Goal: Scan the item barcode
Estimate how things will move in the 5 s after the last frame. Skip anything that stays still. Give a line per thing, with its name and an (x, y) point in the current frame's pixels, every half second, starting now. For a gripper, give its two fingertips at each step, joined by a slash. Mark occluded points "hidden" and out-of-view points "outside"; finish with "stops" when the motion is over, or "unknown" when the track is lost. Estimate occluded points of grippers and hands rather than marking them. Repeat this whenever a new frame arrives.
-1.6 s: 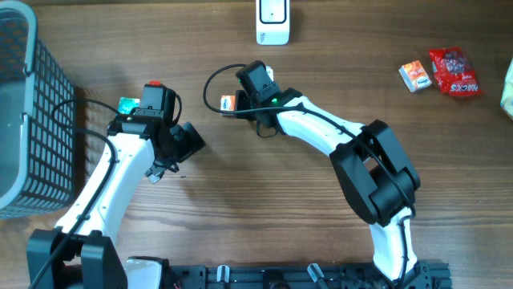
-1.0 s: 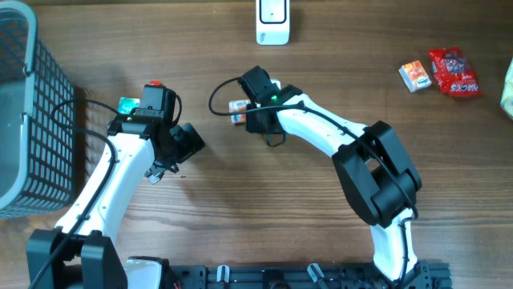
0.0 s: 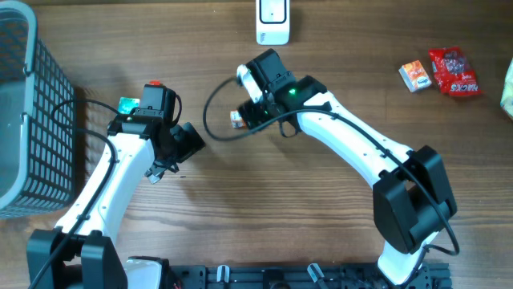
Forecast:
robot's right gripper: (245, 120)/(265, 104) (262, 122)/(274, 95) (246, 117)/(256, 98) (254, 108)/(269, 104) (282, 87)/(290, 102) (267, 104)/(281, 133) (256, 98)/(265, 127) (252, 101)/(260, 130) (254, 98)/(261, 125) (250, 100)/(256, 124) (253, 112)/(255, 119)

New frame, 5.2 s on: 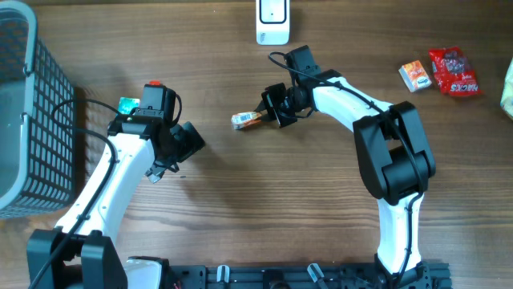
small orange and white packet: (247, 119) (273, 99) (287, 42) hidden (268, 2) hidden hidden hidden (422, 27) (474, 58) hidden
robot's right gripper: (255, 115)/(256, 117) (282, 91)/(283, 93) (297, 37)/(299, 38) outside outside (277, 1)/(279, 1) outside (344, 1)/(347, 1) (420, 24)/(422, 25) (480, 52)/(482, 53) (472, 78)/(502, 82)

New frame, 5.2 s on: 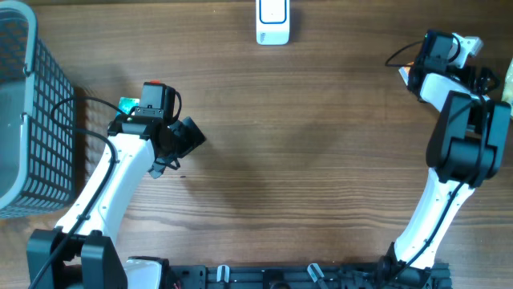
red stick sachet: (151, 108) (151, 108) (151, 108) (151, 108) hidden (151, 108) (151, 108) hidden (171, 103) stops
robot's left gripper: (164, 164)/(196, 140) (165, 164)/(196, 141) (150, 153)/(181, 129) (119, 119)/(147, 94) (114, 114)/(146, 94) (106, 122)/(136, 103) (124, 122)/(153, 104) (168, 119)/(200, 110) (206, 113)/(238, 111) (146, 85)/(187, 70) (77, 149)/(112, 113)
robot's right gripper: (466, 77)/(498, 82) (453, 29)/(496, 47) (381, 43)/(409, 54) (344, 69)/(371, 80) (331, 74)/(360, 83) (330, 75)/(360, 83) (330, 79)/(360, 87) (330, 79)/(360, 87) (330, 80)/(360, 88) (295, 78)/(325, 78) (181, 119)/(210, 92)

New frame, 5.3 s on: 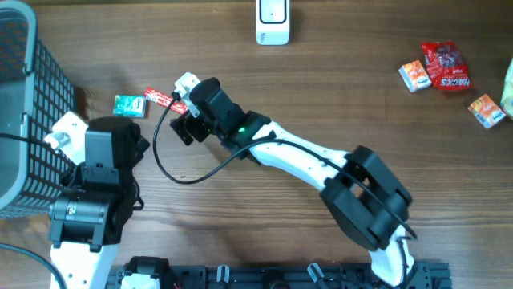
red stick sachet: (171, 103) (171, 103) (171, 103) (169, 103) (168, 104) (167, 104) (165, 105) (165, 105) (166, 105) (166, 104) (183, 109)
robot's left gripper: (81, 167)/(118, 132) (90, 169)/(127, 136) (94, 170)/(131, 137) (96, 172)/(133, 140) (98, 172)/(135, 140) (98, 172)/(135, 140) (130, 153)/(163, 125) (165, 122)/(190, 98) (166, 121)/(187, 102) (171, 111)/(172, 110) (186, 113)/(186, 113)
robot's right gripper: (172, 120)/(199, 94) (172, 127)/(193, 108) (182, 123)/(203, 106) (184, 120)/(197, 111) (184, 122)/(188, 119) (194, 116)/(194, 116) (239, 91)/(251, 91) (276, 79)/(289, 85) stops

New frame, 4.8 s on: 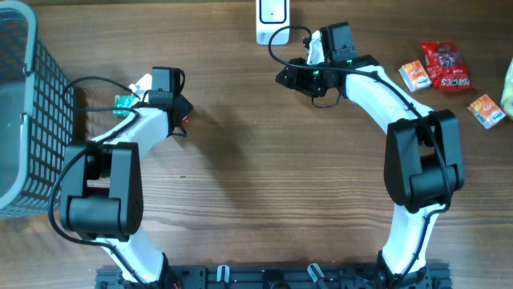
red stick sachet: (166, 104) (210, 116) (244, 125) (244, 125) (244, 125) (244, 125) (244, 125) (243, 124) (239, 123) (245, 123) (248, 121)
robot's left gripper: (172, 111)/(172, 111) (232, 127)/(232, 127) (234, 125)/(255, 122) (183, 78)/(224, 64) (34, 140)/(71, 98) (21, 174)/(55, 126) (21, 174)/(55, 126) (41, 170)/(74, 125) (77, 153)/(113, 118) (121, 147)/(157, 123) (161, 139)/(197, 121)
robot's right gripper: (277, 79)/(290, 84) (289, 83)/(297, 87) (320, 83)/(332, 91) (306, 94)/(320, 105) (266, 109)/(281, 115) (234, 128)/(257, 133) (238, 133)/(259, 140) (233, 137)/(247, 144) (239, 142)/(239, 142) (247, 140)/(247, 140) (249, 138)/(249, 138)

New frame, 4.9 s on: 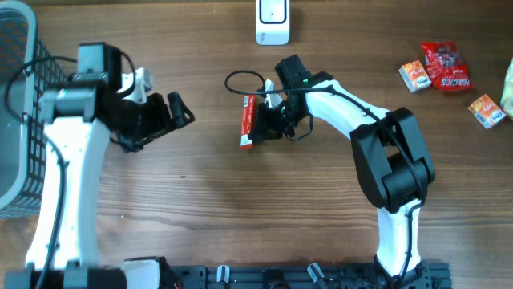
red stick sachet: (248, 121) (247, 121) (235, 117) (225, 112) (224, 109) (224, 106) (222, 103) (220, 102) stops
robot's left gripper: (154, 137)/(191, 120) (178, 142)/(209, 124) (201, 132)/(222, 117) (216, 119)/(228, 108) (222, 113)/(228, 106) (222, 112)/(229, 105) (221, 113)/(230, 104) (222, 107)/(229, 99) (224, 104)/(227, 101) stops
robot's right gripper: (250, 138)/(250, 138) (252, 138)/(252, 138) (239, 133)/(239, 134) (237, 127)/(237, 127) (237, 125)/(237, 125) (236, 122)/(236, 122) (234, 116)/(234, 116) (233, 113)/(233, 113) (225, 119)/(225, 120) (224, 111)/(227, 125) (216, 117)/(221, 127)

